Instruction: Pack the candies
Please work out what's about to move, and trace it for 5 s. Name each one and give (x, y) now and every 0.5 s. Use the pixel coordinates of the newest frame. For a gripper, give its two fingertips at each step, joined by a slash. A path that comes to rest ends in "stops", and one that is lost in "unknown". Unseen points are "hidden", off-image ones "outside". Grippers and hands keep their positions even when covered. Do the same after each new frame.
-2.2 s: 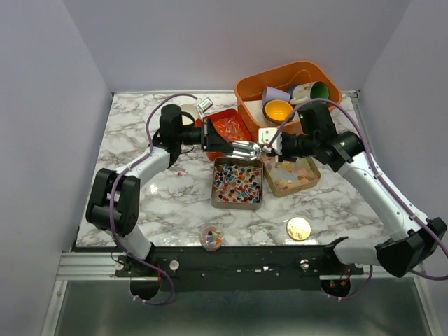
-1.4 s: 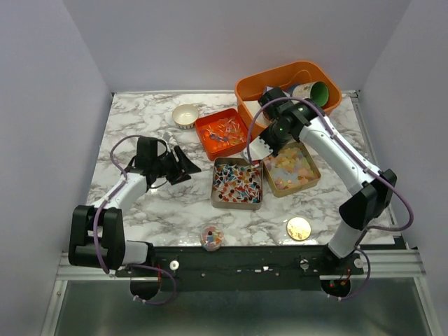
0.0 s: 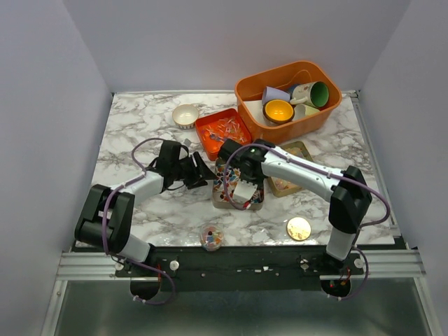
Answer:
metal scoop: (242, 181) (240, 186) (239, 189) (235, 193) (231, 196) (226, 198) (222, 197) (221, 195) (221, 190) (232, 223) (218, 228)
square tin of lollipops: (238, 183) (238, 183) (240, 182) (240, 184) (240, 189) (238, 199) (231, 200) stops
robot's left gripper: (208, 182)/(216, 177) (212, 180)/(219, 176) (216, 181)/(219, 179) (218, 181)/(221, 178) (219, 182)/(222, 179) (217, 170)/(222, 167) (200, 160)/(206, 155) (193, 152)/(198, 147) (170, 150)/(179, 145) (160, 152)/(171, 149) (158, 157)/(170, 153)
robot's right gripper: (262, 162)/(260, 162) (260, 169)/(258, 168) (253, 179)/(251, 177) (249, 181)/(248, 180) (251, 191)/(250, 189) (241, 194)/(240, 192) (236, 192)/(235, 190) (242, 192)/(241, 190) (243, 181)/(242, 179) (253, 202)/(251, 200) (247, 203)/(246, 202)

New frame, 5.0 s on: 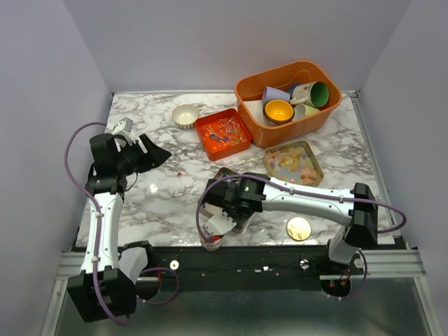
metal scoop: (218, 228) (212, 209) (206, 189) (216, 186) (237, 193) (245, 195) (242, 193) (239, 191) (234, 196) (228, 206) (221, 214)
square tin of lollipops: (230, 200) (230, 200) (230, 200) (230, 200) (230, 200) (230, 200) (230, 200) (230, 200) (233, 201) (237, 205) (234, 211)
robot's left gripper: (158, 157)/(170, 153) (162, 162)/(171, 158) (191, 171)/(191, 171) (198, 169)/(198, 169) (189, 160)/(195, 159) (188, 191)/(194, 187) (193, 194)/(199, 190) (193, 197)/(199, 192) (196, 202)/(202, 196) (207, 199)/(213, 191) (207, 196)/(212, 188)
robot's right gripper: (247, 203)/(246, 202) (250, 198)/(249, 196) (244, 177)/(243, 175) (220, 166)/(219, 163) (261, 189)/(260, 187) (265, 183)/(265, 182) (262, 181)/(261, 179) (255, 181)/(254, 179) (249, 185)/(248, 184) (244, 192)/(243, 191) (239, 207)/(239, 205)

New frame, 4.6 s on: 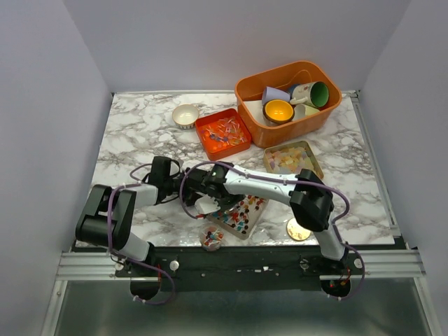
metal scoop: (226, 209) (219, 216) (214, 210) (216, 214) (216, 230) (214, 234) hidden hidden (282, 173) (285, 167) (285, 164)
square tin of lollipops: (237, 207) (232, 212) stops
robot's left gripper: (208, 198)/(213, 190) (206, 190)/(211, 182) (192, 161)/(198, 153) (183, 167)/(191, 161) (172, 165)/(181, 160) (167, 168)/(177, 163) (167, 172)/(178, 167) (185, 175)/(196, 177) (198, 202)/(196, 219) (214, 217)/(207, 234) (218, 223)/(214, 232)
robot's right gripper: (242, 196)/(241, 195) (239, 208)/(238, 207) (236, 202)/(235, 201) (243, 194)/(242, 192) (246, 206)/(245, 205) (242, 206)/(241, 204) (244, 202)/(242, 200) (265, 194)/(264, 192) (308, 172)/(308, 170) (315, 169)/(316, 167) (317, 167)/(318, 165)

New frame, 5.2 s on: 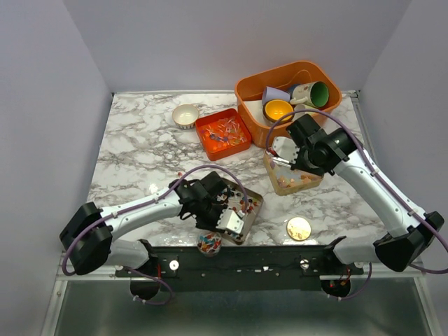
metal scoop: (285, 163) (284, 162) (285, 162) (297, 173) (325, 170) (331, 163) (335, 163) stops
square tin of lollipops: (230, 211) (235, 203) (234, 194) (233, 188) (232, 186) (232, 186) (232, 186) (223, 187) (210, 178) (208, 175) (208, 174)
clear candy jar: (209, 242) (215, 235) (221, 228) (226, 222) (227, 220) (227, 220) (227, 220) (222, 234) (219, 240) stops
robot's left gripper: (218, 226)/(216, 232) (223, 220)/(222, 221) (225, 215)/(225, 216) (231, 203)/(231, 208) (233, 186)/(233, 203) (204, 162)/(213, 176) (202, 169)/(216, 178) (205, 171)/(205, 171) (189, 167)/(189, 167) (177, 163)/(194, 162) (210, 188)/(216, 206)
robot's right gripper: (317, 167)/(318, 165) (316, 165)/(316, 163) (318, 167)/(318, 165) (326, 179)/(327, 177) (341, 188)/(343, 187) (341, 175)/(342, 174) (335, 175)/(346, 171) (332, 159)/(347, 154) (325, 165)/(338, 160) (322, 164)/(335, 160) (322, 163)/(335, 159)

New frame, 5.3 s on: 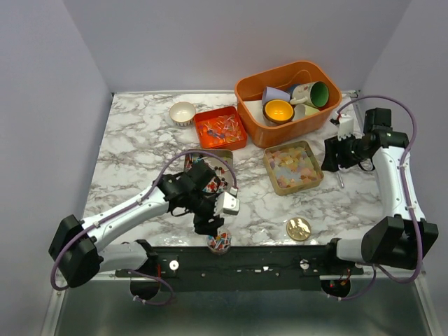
clear candy jar: (219, 240) (219, 240) (224, 239) (243, 218) (250, 210) stops
gold jar lid: (298, 229) (298, 229) (298, 229) (298, 229) (298, 229) (298, 229) (297, 228) (294, 223) (281, 212) (263, 208) (252, 206)
robot's left gripper: (219, 221)/(217, 236) (226, 224)/(226, 229) (228, 227)/(228, 227) (246, 208)/(246, 208) (250, 191)/(252, 205) (238, 157)/(250, 174) (236, 157)/(250, 172) (232, 159)/(245, 174) (201, 157)/(218, 168) (177, 161)/(196, 166) (172, 170)/(191, 173)
robot's right gripper: (322, 167)/(335, 162) (322, 175)/(335, 169) (321, 177)/(334, 172) (318, 195)/(329, 179) (310, 233)/(304, 209) (309, 240)/(298, 218) (304, 235)/(291, 215) (301, 231)/(289, 213) (288, 198)/(279, 176) (262, 213)/(250, 194) (259, 213)/(248, 195)

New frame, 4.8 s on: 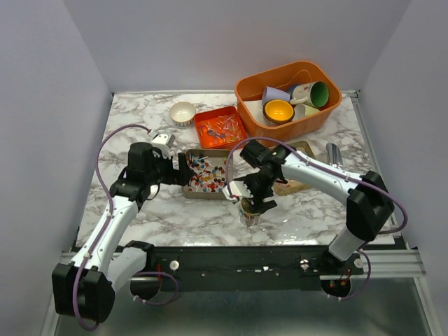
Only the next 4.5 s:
clear candy jar: (250, 211) (250, 211) (250, 211) (250, 211) (250, 212) (251, 212) (252, 212) (259, 210) stops
gold jar lid: (252, 206) (251, 208) (251, 208) (251, 209) (251, 210) (251, 210) (253, 209) (260, 207) stops
robot's left gripper: (173, 169)/(192, 172) (172, 169)/(191, 172) (173, 169)/(192, 172) (174, 170)/(193, 173) (196, 179)/(211, 191) (235, 220)/(241, 243) (238, 215)/(247, 235) (254, 202)/(265, 221) stops
robot's right gripper: (260, 212)/(248, 194) (259, 215)/(247, 197) (259, 215)/(247, 197) (257, 216)/(246, 198) (265, 216)/(253, 194) (283, 184)/(287, 159) (282, 179)/(290, 158) (283, 203)/(280, 178) (272, 214)/(259, 193) (275, 218)/(261, 198)

